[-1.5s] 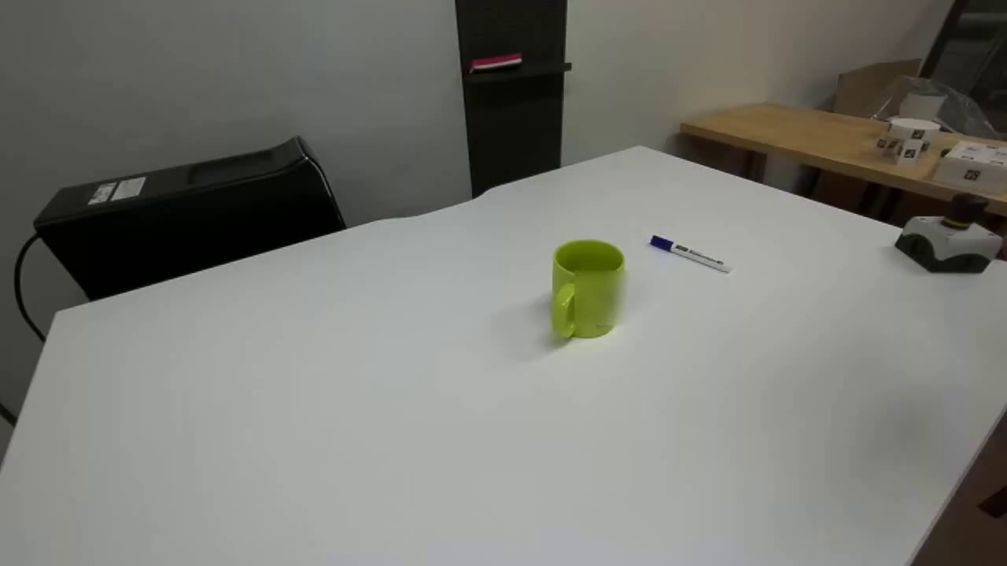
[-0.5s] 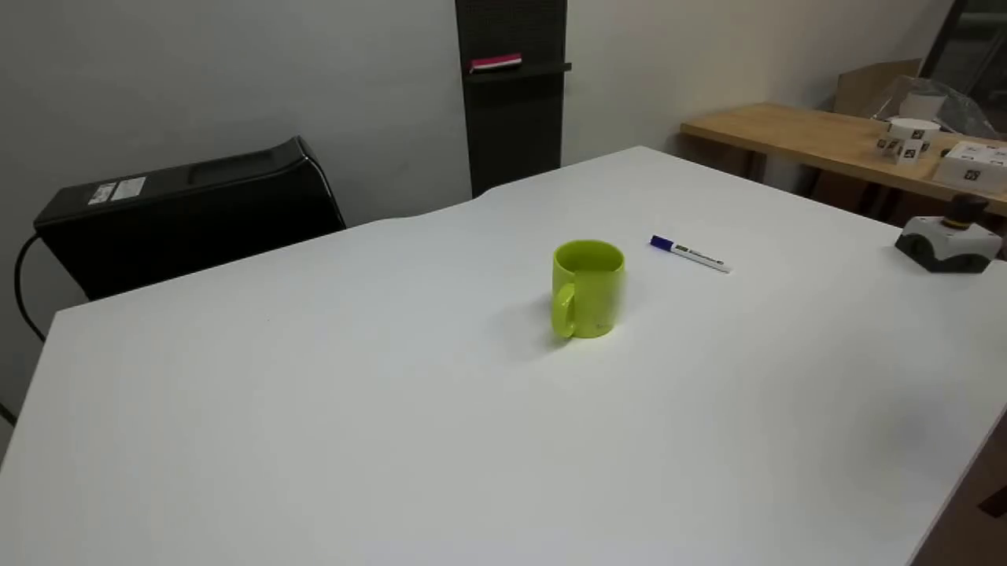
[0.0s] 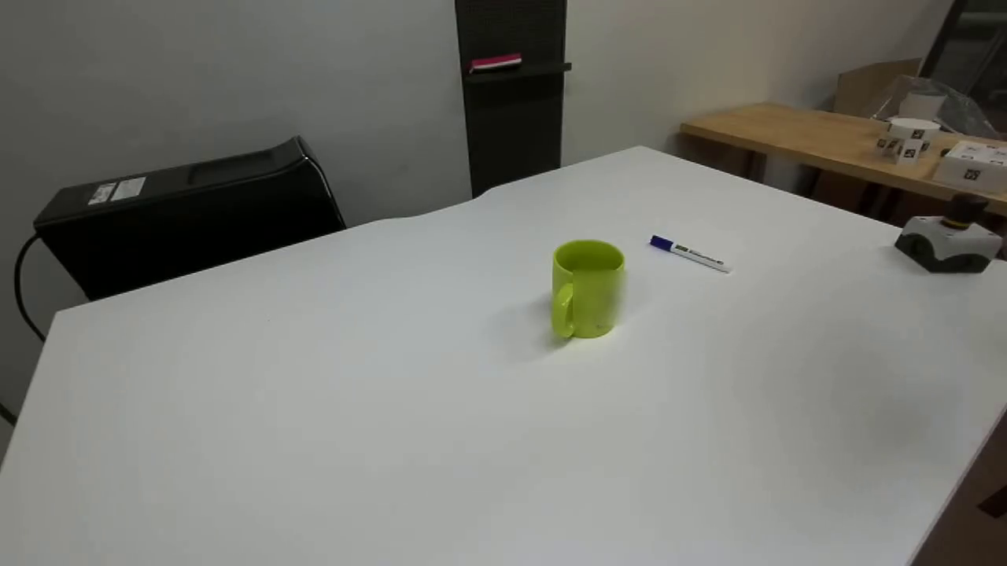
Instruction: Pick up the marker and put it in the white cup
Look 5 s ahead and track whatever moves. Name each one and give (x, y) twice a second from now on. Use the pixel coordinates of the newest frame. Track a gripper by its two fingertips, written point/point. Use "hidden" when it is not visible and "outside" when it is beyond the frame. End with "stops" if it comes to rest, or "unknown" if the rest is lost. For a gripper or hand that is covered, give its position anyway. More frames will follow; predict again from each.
gripper: outside (882, 14)/(844, 22) (828, 63)/(791, 74) (809, 89)/(772, 102) (809, 87)/(771, 100) (794, 116)/(760, 130) (769, 153)/(742, 171) (755, 187)/(729, 206) (732, 198)/(702, 217) (718, 211)/(687, 230) (718, 229)/(686, 249)

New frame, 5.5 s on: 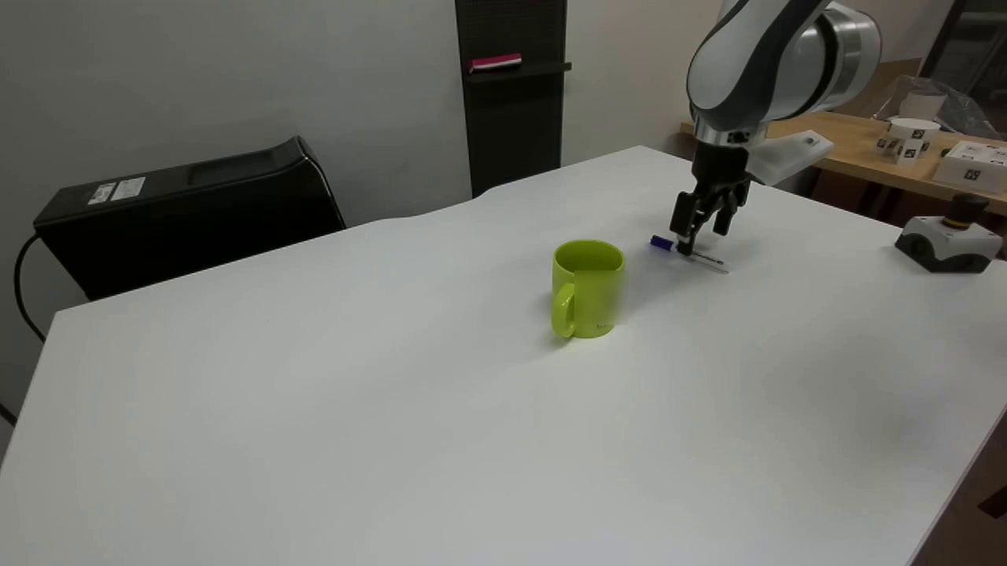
white marker with blue cap: (691, 253) (691, 253) (696, 247) (702, 240) (708, 233) (709, 195) (692, 149) (654, 137) (616, 149) (602, 161) (594, 182)
gripper: (719, 233)/(687, 253) (720, 234)/(686, 253) (711, 241)/(683, 259) (701, 246)/(689, 254) (713, 232)/(706, 236) (715, 195)/(707, 198) (694, 147)/(686, 150) (654, 134)/(646, 137) (614, 148)/(606, 152) (601, 158)/(592, 162) (595, 179)/(585, 183)

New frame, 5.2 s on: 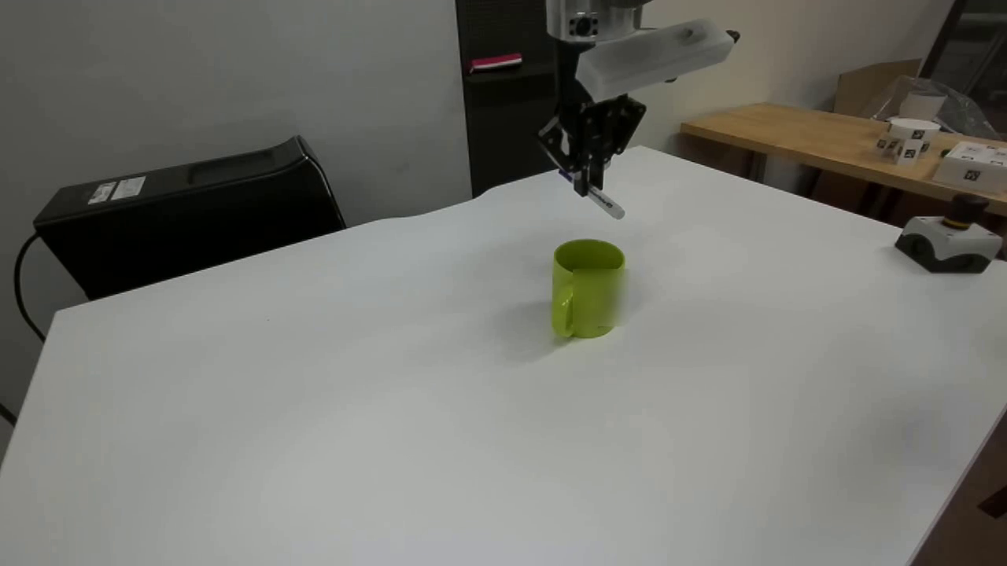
white marker with blue cap: (592, 192) (585, 201) (583, 204) (589, 215) (599, 234) (600, 245) (598, 249) (591, 254) (587, 259) stops
gripper: (592, 188)/(581, 192) (584, 196)/(572, 200) (579, 195)/(567, 199) (590, 205)/(578, 210) (597, 226)/(586, 231) (596, 232)/(584, 237) (596, 237)/(585, 242) (594, 242)/(580, 248) (620, 229)/(572, 248) (636, 215)/(572, 240) (649, 180)/(584, 204)

